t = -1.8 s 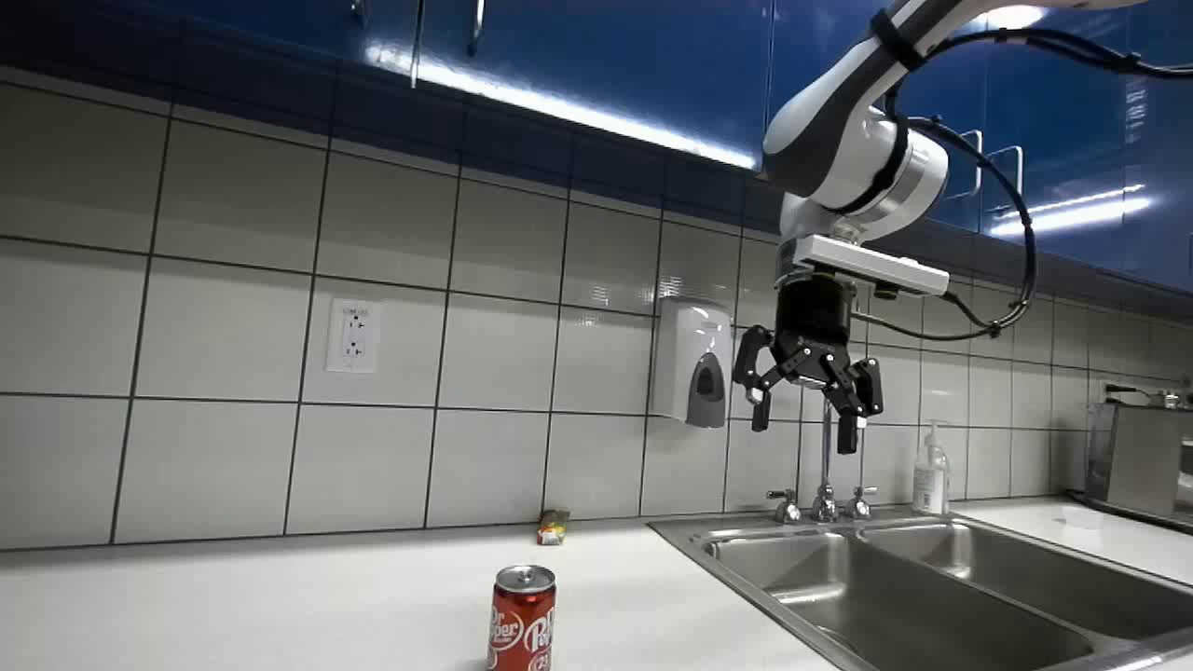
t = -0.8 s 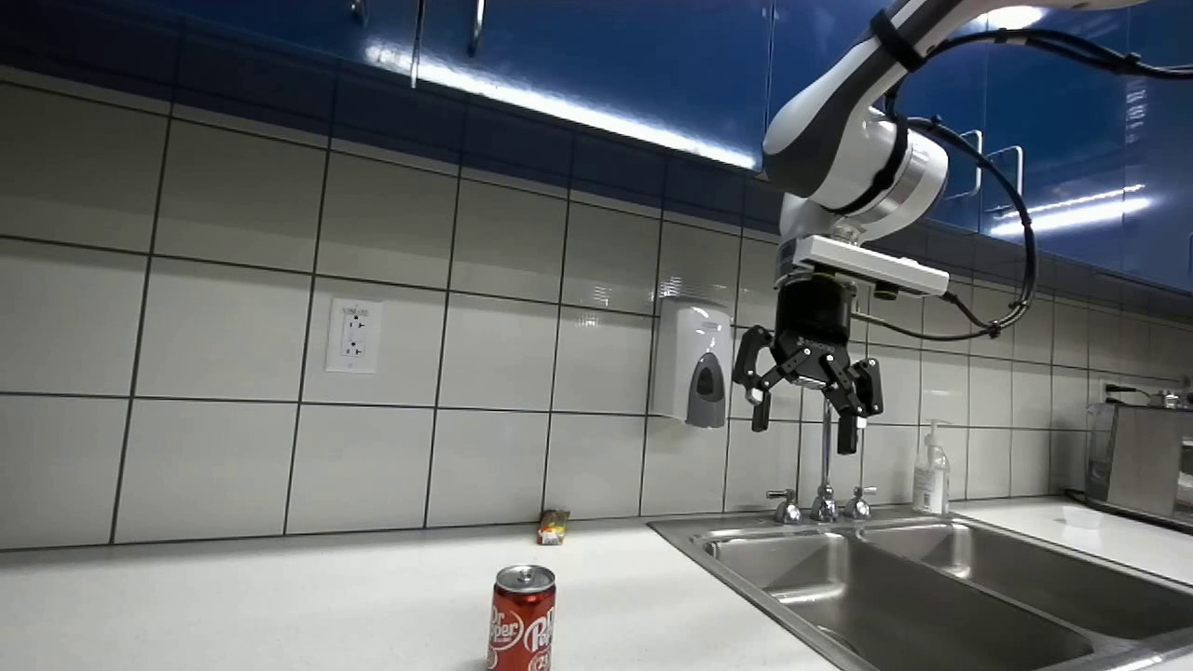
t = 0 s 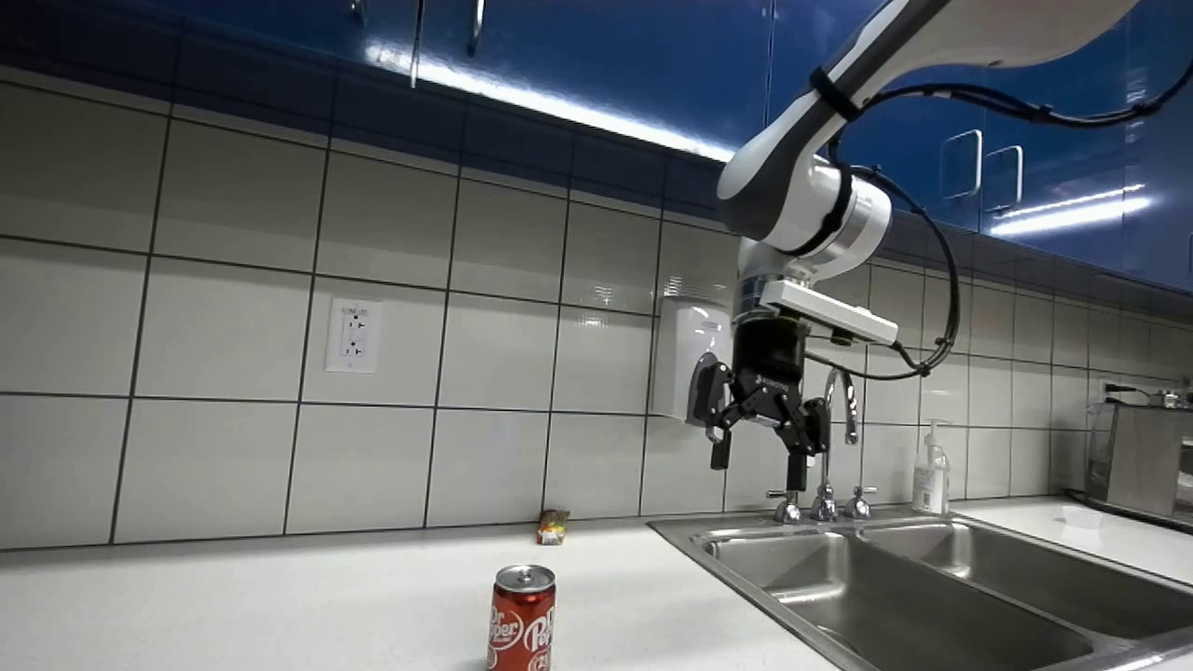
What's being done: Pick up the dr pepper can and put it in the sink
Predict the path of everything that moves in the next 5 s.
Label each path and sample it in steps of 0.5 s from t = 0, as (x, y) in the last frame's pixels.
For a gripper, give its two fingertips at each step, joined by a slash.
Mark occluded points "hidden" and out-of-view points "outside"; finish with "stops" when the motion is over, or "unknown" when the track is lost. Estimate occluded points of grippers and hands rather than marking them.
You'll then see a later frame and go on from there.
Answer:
gripper: (792, 490)/(725, 470) (717, 503)/(654, 489) (651, 510)/(590, 503) (595, 528)/(534, 529) (556, 541)/(491, 545) (576, 547)/(517, 561) (565, 543)/(504, 558) (544, 546)/(474, 563) (546, 564)/(474, 587) (572, 585)/(504, 617) (577, 603)/(509, 638)

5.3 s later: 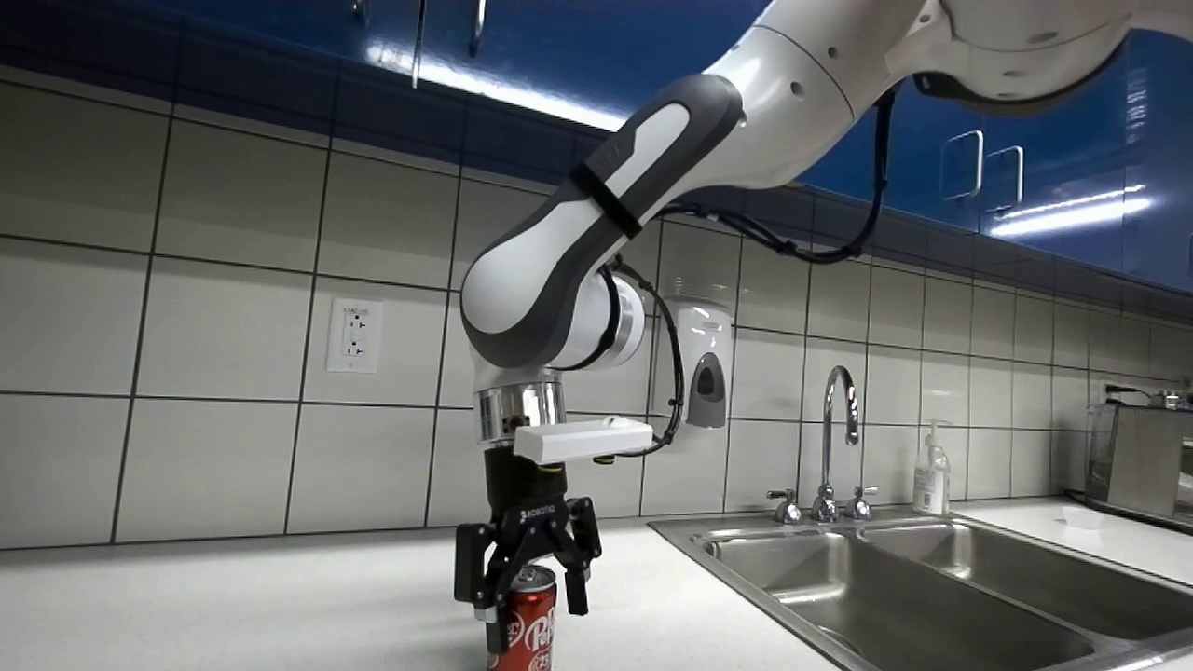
red Dr Pepper can: (522, 632) (522, 632) (528, 628) (540, 621) (580, 573) (623, 545) (688, 539) (762, 536) (826, 539) (889, 542) (915, 559)
gripper: (574, 610)/(506, 646) (574, 615)/(505, 652) (563, 629)/(518, 655) (572, 622)/(530, 645) (610, 574)/(571, 589) (649, 545)/(612, 556) (717, 543)/(678, 550) (795, 535)/(754, 539) (866, 536)/(823, 537) (927, 548)/(883, 547) (953, 567)/(911, 565)

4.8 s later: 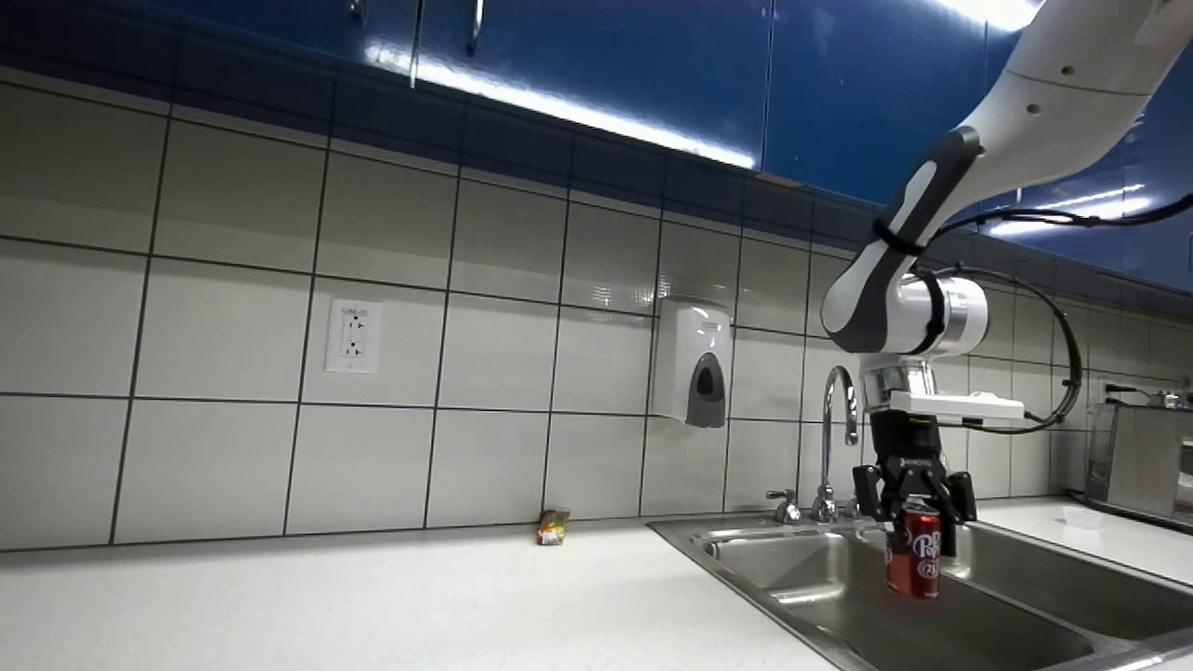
red Dr Pepper can: (913, 550) (916, 576) (900, 624) (903, 643) (889, 639) (893, 654) stops
gripper: (947, 559)/(904, 557) (946, 582)/(905, 580) (931, 633)/(891, 632) (933, 650)/(895, 651) (917, 643)/(883, 649) (919, 659)/(885, 666) (922, 667)/outside (927, 656)/(876, 667) (914, 607)/(866, 618) (904, 545)/(858, 557) (862, 536)/(808, 550)

